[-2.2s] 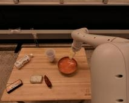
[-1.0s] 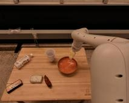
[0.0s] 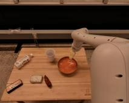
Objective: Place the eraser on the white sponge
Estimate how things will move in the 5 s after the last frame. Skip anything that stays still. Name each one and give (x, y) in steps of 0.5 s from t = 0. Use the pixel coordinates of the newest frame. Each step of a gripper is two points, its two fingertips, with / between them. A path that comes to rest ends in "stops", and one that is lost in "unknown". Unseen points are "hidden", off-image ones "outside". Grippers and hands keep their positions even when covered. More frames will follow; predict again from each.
robot's right gripper: (70, 58)/(77, 50) (70, 58)/(77, 50) (70, 58)/(77, 50) (70, 59)/(76, 51) (64, 66)/(69, 55) (54, 77)/(58, 64) (43, 89)/(44, 73) (32, 94)/(31, 77) (27, 95)/(24, 79) (27, 95)/(24, 79) (24, 95)/(20, 79)

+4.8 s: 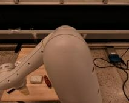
black eraser with orange label: (14, 86) (14, 86) (14, 86) (14, 86) (14, 86) (14, 86) (14, 84) (21, 78) (27, 76) (31, 76) (33, 76)
robot's right gripper: (27, 95)/(24, 79) (19, 93)/(14, 79) (17, 92)/(12, 79) (16, 92)/(10, 80) (16, 91)/(10, 81) (16, 88)/(14, 84) (15, 84)/(15, 83) (22, 78)/(22, 77) (29, 75)/(29, 74) (33, 76)/(33, 75) (35, 77)/(34, 74)

